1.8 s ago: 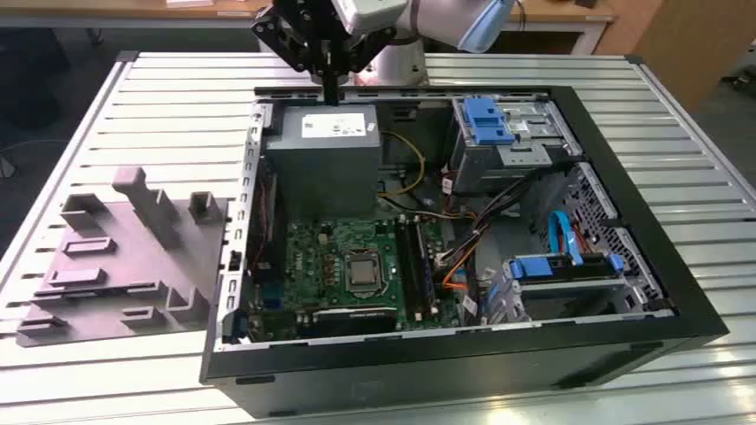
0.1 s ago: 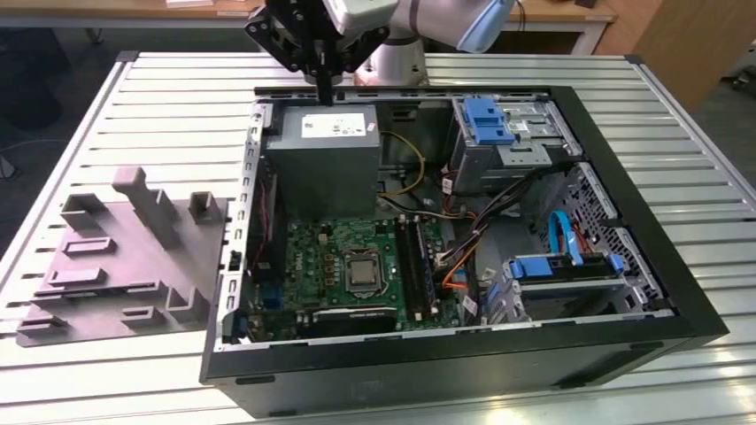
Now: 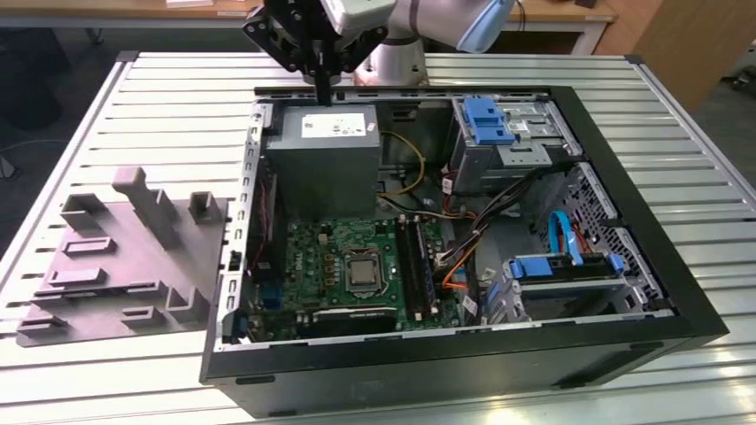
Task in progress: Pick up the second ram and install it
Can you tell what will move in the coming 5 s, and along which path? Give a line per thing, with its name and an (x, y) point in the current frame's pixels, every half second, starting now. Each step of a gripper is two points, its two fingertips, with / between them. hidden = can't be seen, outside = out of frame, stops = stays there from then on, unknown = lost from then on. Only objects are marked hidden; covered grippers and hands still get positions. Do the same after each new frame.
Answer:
gripper: (328, 111)/(328, 111) (321, 111)/(321, 111) (312, 112)/(311, 112) (302, 112)/(301, 112) (290, 113)/(289, 113) (279, 113)/(279, 113) (267, 114)/(267, 114) (255, 114)/(254, 114) (242, 115)/(242, 115) (230, 116)/(229, 116) (217, 117)/(216, 117)

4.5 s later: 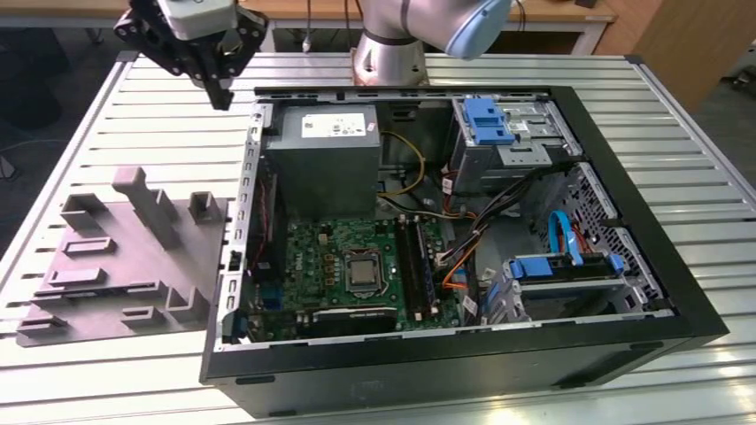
gripper: (230, 116)/(229, 116) (217, 117)/(216, 117) (205, 118)/(204, 118) (193, 119)/(193, 119) (181, 120)/(180, 120) (168, 120)/(168, 120) (154, 122)/(154, 122) (138, 123)/(137, 123) (121, 125)/(120, 125) (105, 127)/(104, 127) (91, 129)/(90, 129)

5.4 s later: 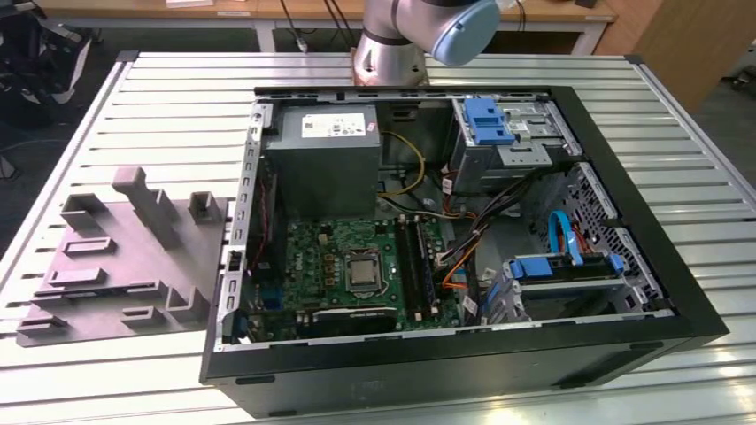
gripper: (81, 131)/(80, 131) (79, 131)/(79, 131) (77, 136)/(77, 136) (74, 146)/(73, 146) (69, 159)/(69, 159) (64, 172)/(64, 172) (60, 185)/(59, 185) (60, 198)/(60, 198) (63, 208)/(62, 208) (66, 219)/(65, 219) (69, 227)/(68, 227)

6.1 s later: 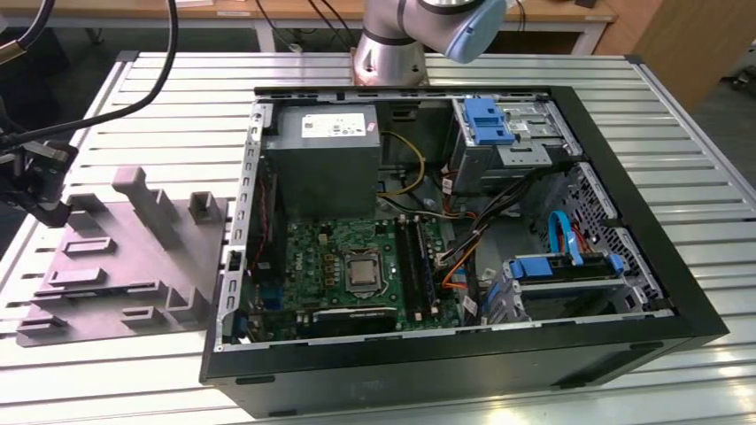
gripper: (72, 231)/(71, 231) (72, 231)/(71, 231) (72, 231)/(72, 231) (73, 232)/(73, 232) (75, 234)/(74, 234) (76, 236)/(75, 236) (77, 238)/(76, 238) (77, 240)/(77, 240) (79, 242)/(78, 242) stops

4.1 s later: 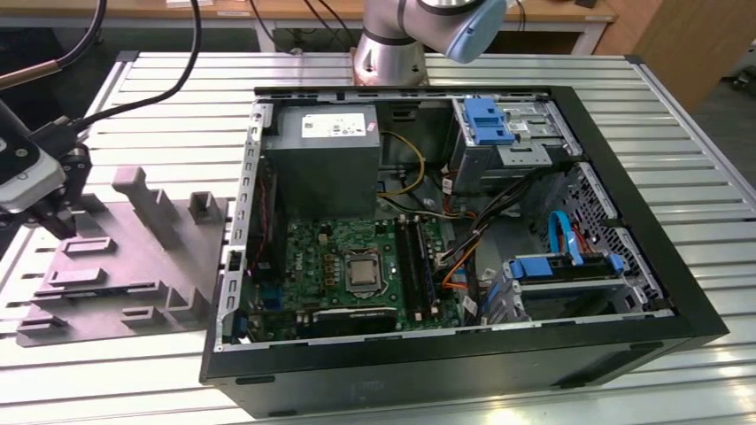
gripper: (79, 242)/(78, 242) (80, 244)/(79, 244) (80, 245)/(80, 245) (81, 247)/(80, 247) (82, 248)/(81, 248) (83, 250)/(82, 250) (84, 252)/(83, 252) (85, 254)/(84, 254) stops

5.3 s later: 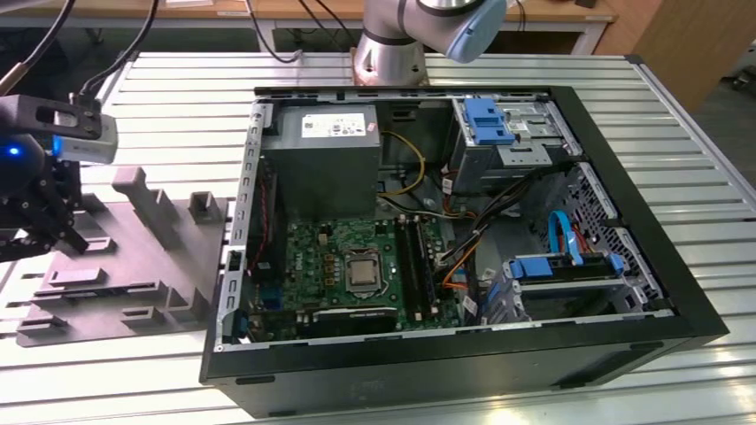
gripper: (86, 259)/(86, 259) (87, 260)/(87, 261) (87, 262)/(87, 262) (88, 264)/(88, 265) (80, 268)/(80, 268) (80, 273)/(80, 274) (83, 281)/(83, 281) (86, 288)/(86, 288) (90, 291)/(90, 292) stops

